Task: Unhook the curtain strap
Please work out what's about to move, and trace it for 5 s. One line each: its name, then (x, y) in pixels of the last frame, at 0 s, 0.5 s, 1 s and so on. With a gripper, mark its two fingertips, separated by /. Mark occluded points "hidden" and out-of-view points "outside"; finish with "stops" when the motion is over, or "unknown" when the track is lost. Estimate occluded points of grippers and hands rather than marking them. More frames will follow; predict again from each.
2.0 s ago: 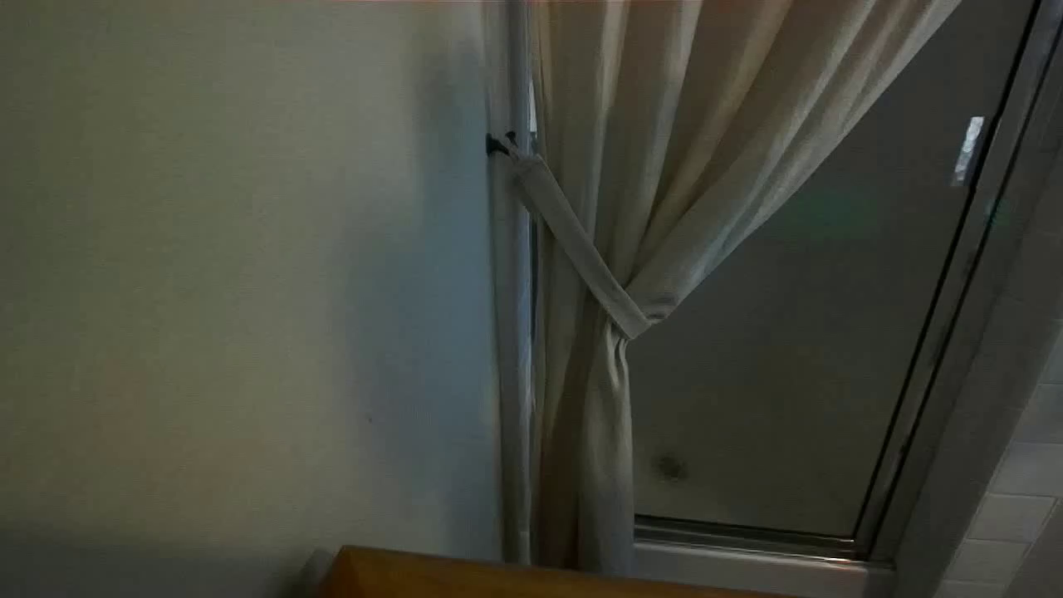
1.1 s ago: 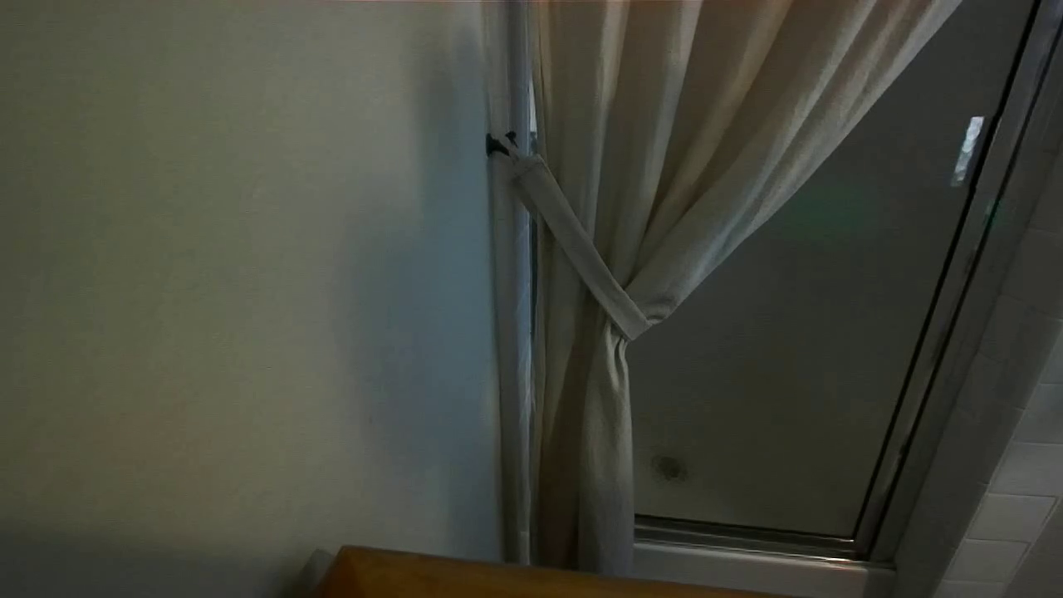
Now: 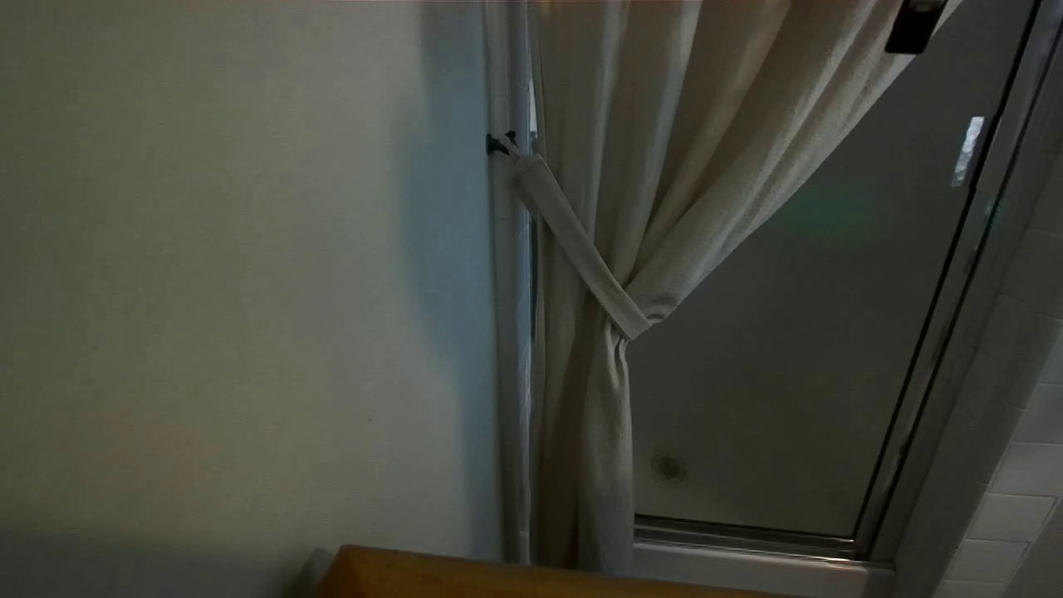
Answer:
gripper: (907, 26)/(899, 47) (905, 27)/(896, 47) (816, 38)/(793, 50) (706, 75)/(662, 72) (622, 126)/(567, 123) (593, 122)/(545, 122) (592, 124)/(546, 126) (585, 125)/(539, 127) (555, 133)/(510, 136) (550, 149)/(509, 155) (536, 157)/(499, 165)

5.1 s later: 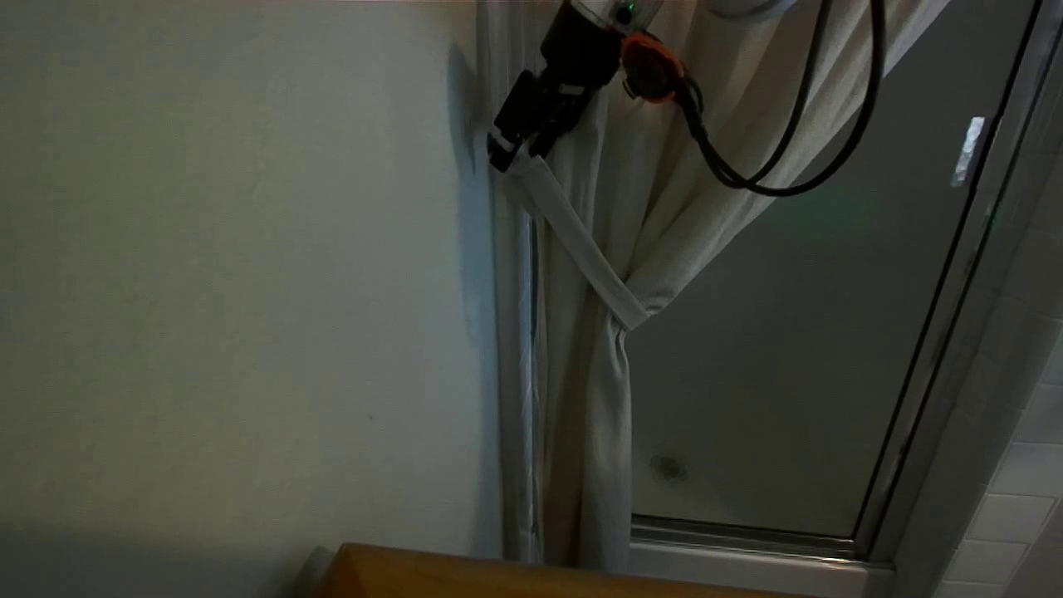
gripper: (535, 158)/(498, 166) (529, 161)/(495, 163) (537, 171)/(504, 171) (540, 176)/(513, 179) (540, 182)/(517, 183) (544, 167)/(524, 166) (550, 165)/(532, 165) (539, 170)/(533, 171) (539, 171)/(537, 171) (553, 135)/(551, 135) (550, 122)/(549, 122)

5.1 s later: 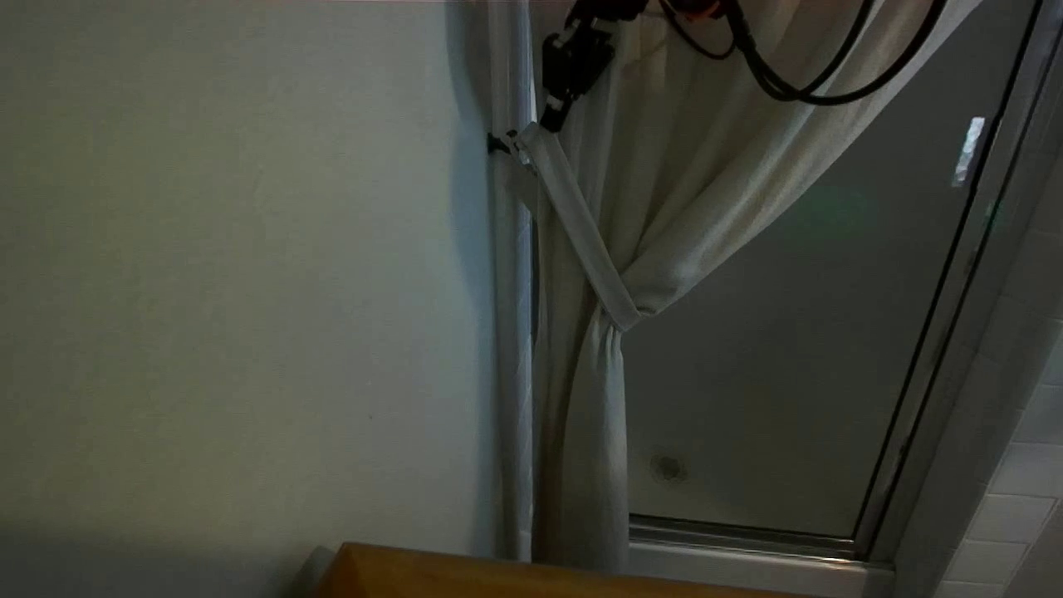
beige curtain strap: (576, 228) (578, 227) (581, 229) (579, 229) (574, 225) (569, 222) (567, 217) (566, 206) (579, 217) (603, 241) (649, 265)
beige curtain: (674, 196) (671, 195) (668, 194) (666, 194) (664, 192) (662, 191) (664, 191) (660, 189) (664, 194) (669, 204) (673, 224)
gripper: (551, 127)/(550, 127) (557, 132)/(556, 133) (557, 139)/(556, 140) (550, 132)/(549, 133) (539, 133)/(538, 134) (533, 125)/(532, 126) (535, 120)/(534, 121) (530, 85)/(529, 86) (549, 108)/(548, 109) (574, 154)/(573, 154) (650, 213)/(649, 213)

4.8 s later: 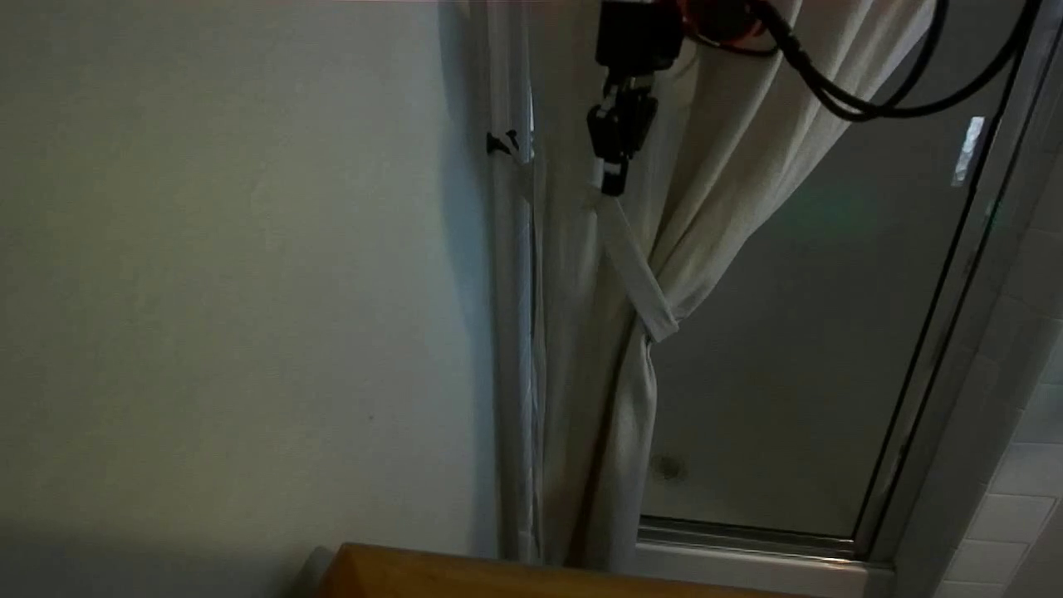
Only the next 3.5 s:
beige curtain strap: (625, 259) (687, 273) (632, 286) (569, 298) (521, 317) (513, 344) (514, 339) (515, 333)
beige curtain: (666, 216) (683, 236) (703, 246) (723, 254) (751, 268) (789, 288) (781, 285) (772, 281)
gripper: (612, 191)/(611, 191) (708, 232)/(707, 233) (830, 251)/(829, 252) (957, 229)/(940, 251) (870, 205)/(831, 242) (749, 169)/(701, 192) (745, 158)/(681, 169) (869, 117)/(761, 144)

